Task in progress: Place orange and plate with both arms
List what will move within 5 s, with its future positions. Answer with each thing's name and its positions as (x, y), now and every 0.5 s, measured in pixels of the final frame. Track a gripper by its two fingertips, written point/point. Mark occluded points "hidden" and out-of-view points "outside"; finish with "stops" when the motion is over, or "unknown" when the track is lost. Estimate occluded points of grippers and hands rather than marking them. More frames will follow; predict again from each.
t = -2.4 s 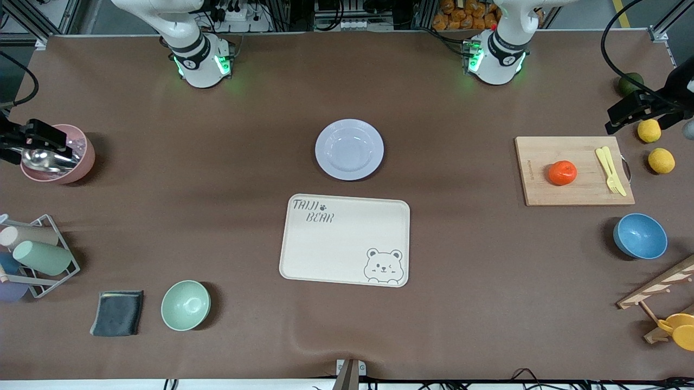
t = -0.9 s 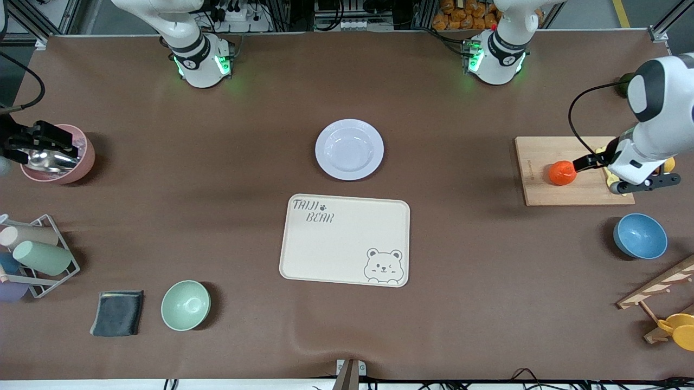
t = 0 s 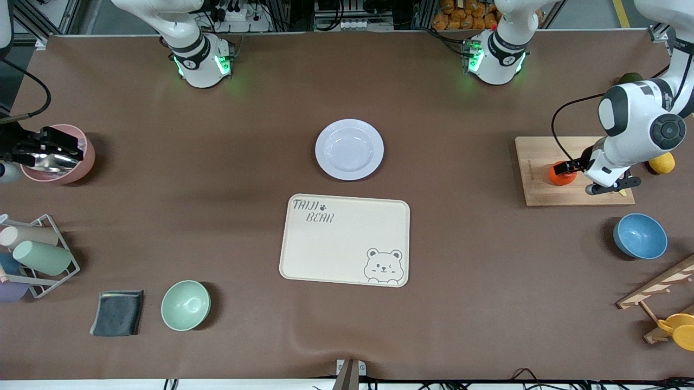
orange: (562, 172) (562, 172) (562, 172) (564, 173) (558, 182) (517, 186) (432, 170) hidden hidden hidden hidden
robot's left gripper: (558, 172)/(586, 166) (556, 173)/(583, 167) (552, 175)/(579, 168) (553, 175)/(574, 170) (550, 182)/(571, 179) (514, 191)/(537, 186) (418, 169)/(441, 161) (359, 158)/(379, 148) (336, 151)/(353, 141) (338, 154)/(358, 143) (336, 159)/(360, 145)
robot's right gripper: (37, 162)/(81, 156) (85, 171)/(119, 164) (119, 179)/(148, 173) (130, 180)/(157, 174) (144, 185)/(168, 180) (163, 184)/(184, 181) (168, 185)/(188, 182) (175, 189)/(194, 187) (204, 189)/(220, 186) (233, 182)/(243, 178) (258, 178)/(268, 175)

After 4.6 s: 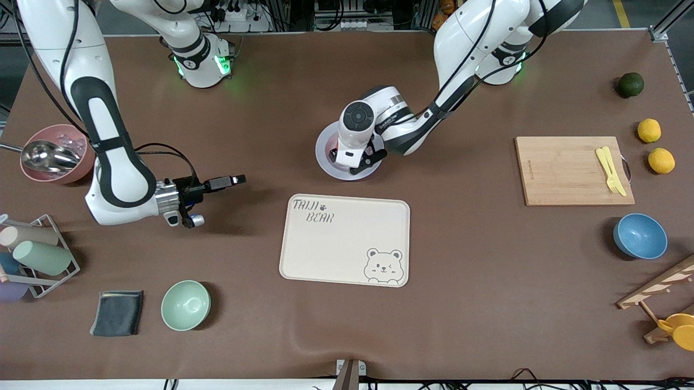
orange: hidden (347, 147) (347, 147) (347, 147) (347, 147) (347, 147) (347, 147) (348, 147) (349, 149) (344, 169) (338, 189)
pale lavender plate: (349, 149) (349, 149) (349, 149) (349, 149) (349, 149) (349, 149) (349, 149) (350, 149) (351, 150) (345, 170) (340, 190)
robot's left gripper: (339, 157)/(361, 144) (339, 159)/(363, 145) (388, 187)/(416, 169) (459, 208)/(492, 193) (507, 203)/(544, 190) (536, 188)/(577, 178) (582, 165)/(627, 159) (589, 155)/(635, 151) stops
robot's right gripper: (237, 181)/(247, 178) (266, 179)/(276, 175) (287, 174)/(298, 167) (306, 163)/(315, 157) (311, 157)/(319, 152) (316, 156)/(324, 151) (319, 155)/(326, 151) (329, 151)/(330, 150) (329, 151)/(330, 150) (331, 148)/(331, 147) (325, 174)/(325, 173)

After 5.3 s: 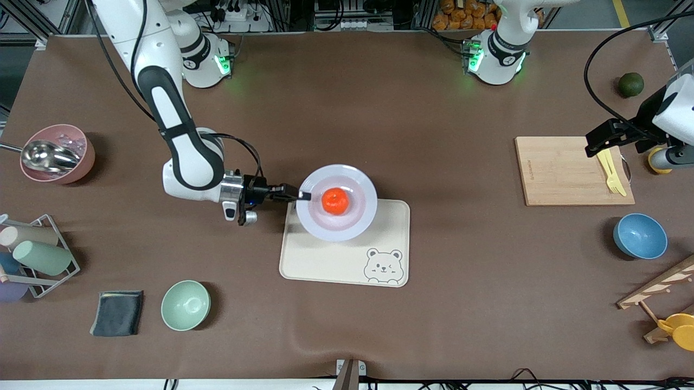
orange: (335, 200) (338, 215) (341, 230) stops
pale lavender plate: (336, 203) (339, 217) (342, 232) stops
robot's right gripper: (312, 197)/(313, 197) (312, 222)/(313, 222) (319, 226)/(320, 226) (322, 224)/(325, 224) (309, 226)/(322, 226) (301, 225)/(315, 227) (260, 214)/(275, 217) (181, 202)/(202, 201) (107, 191)/(137, 185) (58, 163)/(97, 154) (37, 142)/(80, 133)

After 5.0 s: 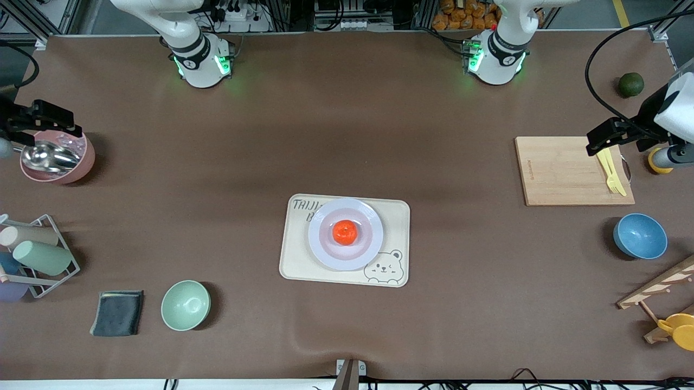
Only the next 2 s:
robot's right gripper: (37, 142)/(80, 133) (38, 146)/(81, 139) (55, 158)/(96, 151) (53, 152)/(94, 146) (53, 152)/(94, 146)

